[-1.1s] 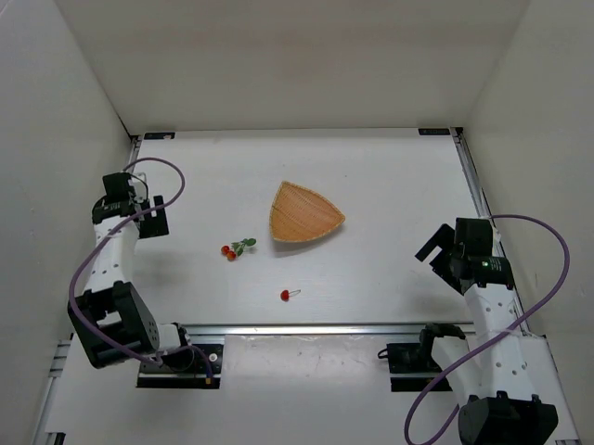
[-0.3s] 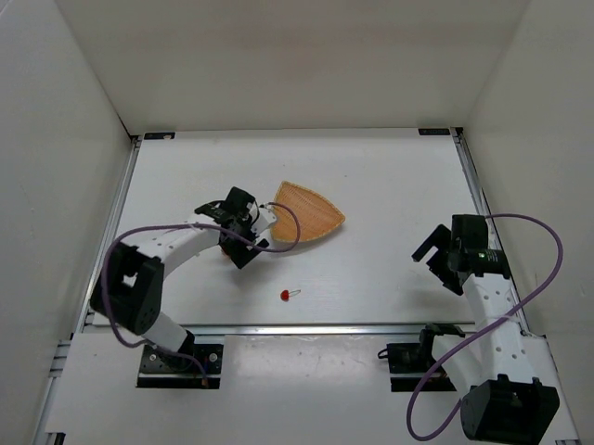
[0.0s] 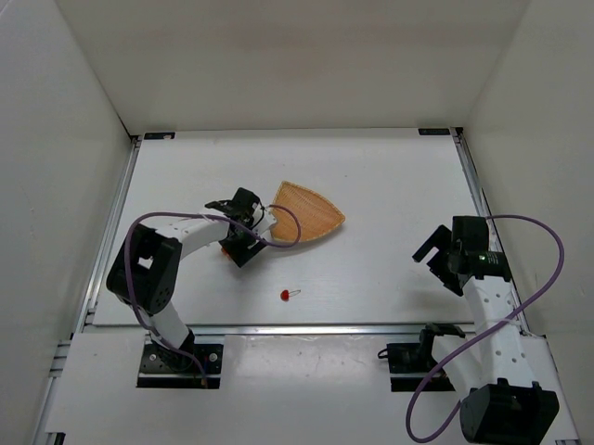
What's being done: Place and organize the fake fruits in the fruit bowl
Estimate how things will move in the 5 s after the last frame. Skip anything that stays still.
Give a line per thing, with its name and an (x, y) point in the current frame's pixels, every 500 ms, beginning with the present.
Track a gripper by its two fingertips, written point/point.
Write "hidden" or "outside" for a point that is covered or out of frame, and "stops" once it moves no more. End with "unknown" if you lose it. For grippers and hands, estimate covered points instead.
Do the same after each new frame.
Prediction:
red berry sprig with green leaves: (238, 248) (238, 248) hidden (238, 244) (238, 243) (243, 230) (261, 206) (307, 218) stops
robot's left gripper: (225, 244)/(240, 263) (225, 249)/(233, 258) (229, 234)/(236, 242) (239, 215)/(254, 231) (232, 240)/(242, 250) (238, 244)/(238, 244) (271, 197)/(271, 197) (284, 197)/(302, 217) (202, 185)/(229, 199) (181, 203)/(210, 213) (174, 206)/(203, 213)
robot's right gripper: (418, 260)/(445, 282) (418, 260)/(445, 283) (418, 260)/(445, 283) (418, 261)/(445, 283) (417, 263)/(444, 286) (417, 263)/(444, 285) (416, 263)/(442, 286) (383, 259)/(413, 272) (288, 293)/(313, 272) (283, 302)/(295, 279) (283, 295)/(286, 290)

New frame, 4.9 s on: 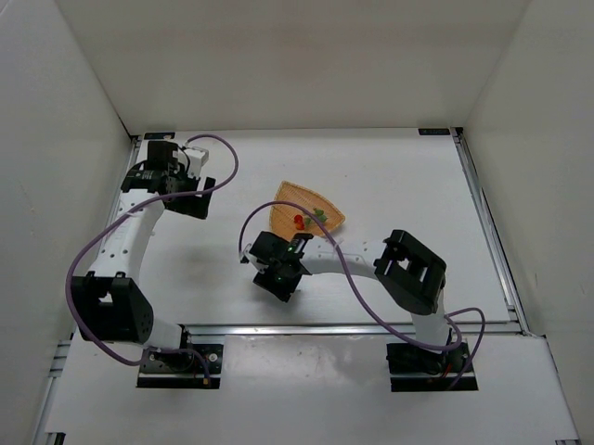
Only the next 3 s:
robot's left gripper: (177, 205)/(206, 213) (174, 206)/(203, 213) (175, 210)/(204, 217) (176, 218)/(205, 225) (171, 226)/(200, 230) (168, 227)/(198, 229) unknown
robot's right gripper: (281, 299)/(288, 286) (279, 291)/(283, 285) (291, 205)/(299, 203) (297, 203)/(326, 197) (397, 239)/(427, 252) (413, 247)/(441, 265) unknown

